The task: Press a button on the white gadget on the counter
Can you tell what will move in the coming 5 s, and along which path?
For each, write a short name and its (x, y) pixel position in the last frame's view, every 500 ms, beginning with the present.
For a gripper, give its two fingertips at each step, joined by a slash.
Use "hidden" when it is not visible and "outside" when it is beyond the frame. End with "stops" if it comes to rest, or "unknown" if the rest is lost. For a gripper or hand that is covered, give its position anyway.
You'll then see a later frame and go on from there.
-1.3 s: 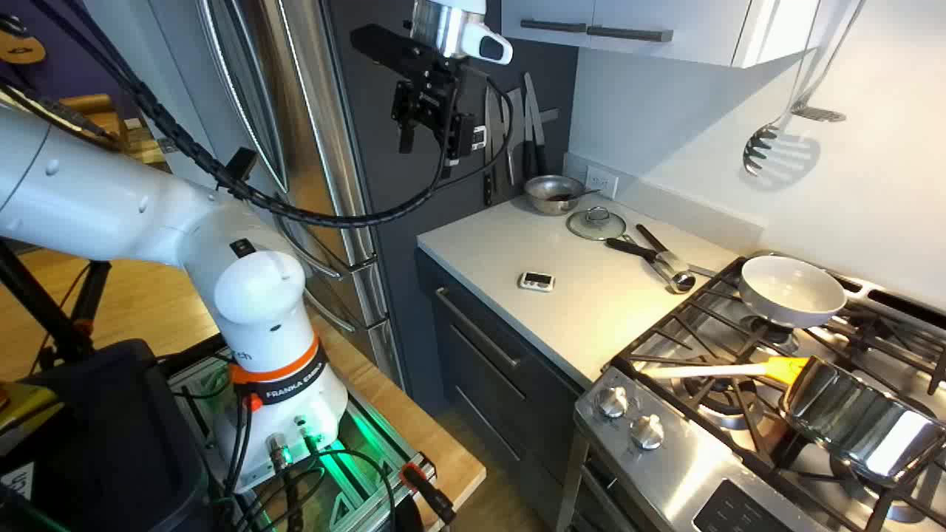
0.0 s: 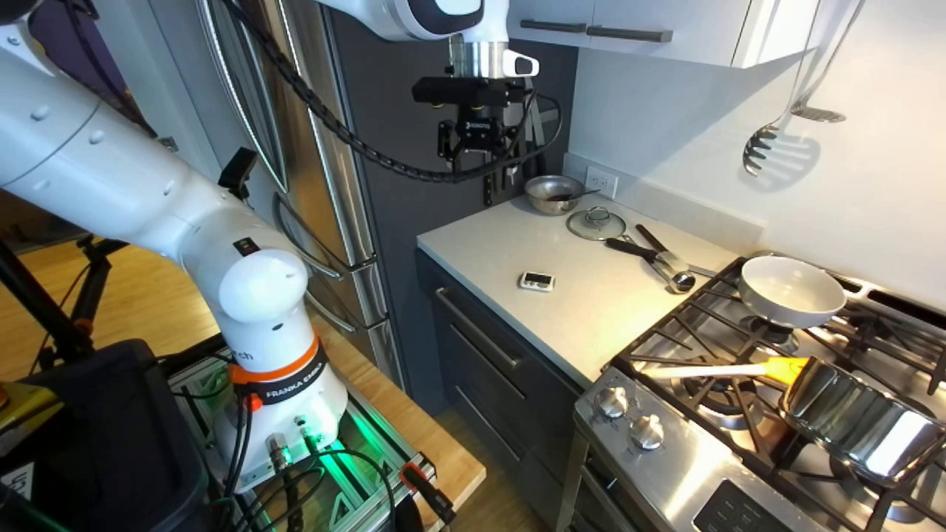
gripper: (507, 189)/(461, 184) (510, 202)/(464, 196) (520, 215)/(475, 212) (527, 245)/(485, 239) (529, 245)/(486, 238) (538, 254)/(496, 247) (562, 266)/(521, 262) (565, 262)/(524, 260) (556, 264)/(518, 263) (548, 277)/(528, 276) (539, 283)/(539, 283)

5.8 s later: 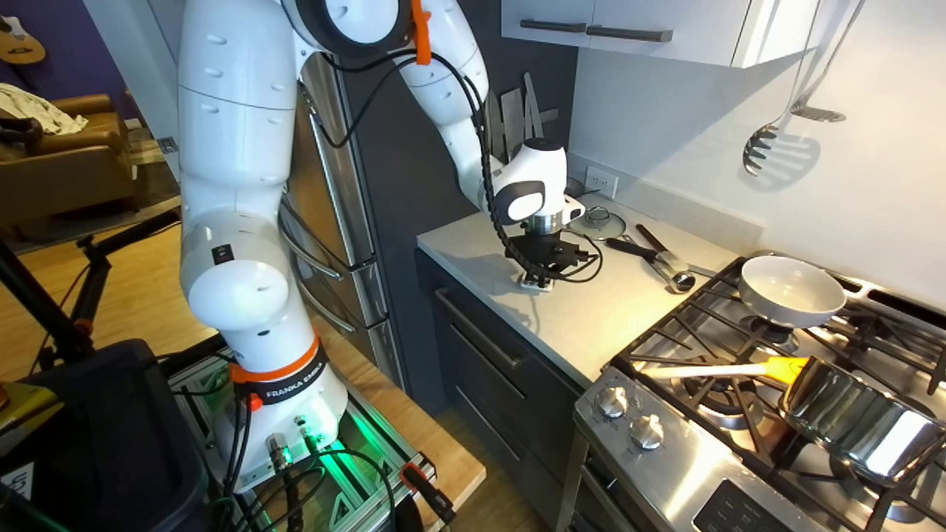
gripper: (543, 286)/(542, 286) (540, 285)/(540, 285) (542, 288)/(541, 288) (544, 283)/(544, 283) (555, 274)/(541, 273) (567, 265)/(533, 265) (567, 260)/(531, 261) (566, 255)/(530, 258) (566, 250)/(530, 254) stops

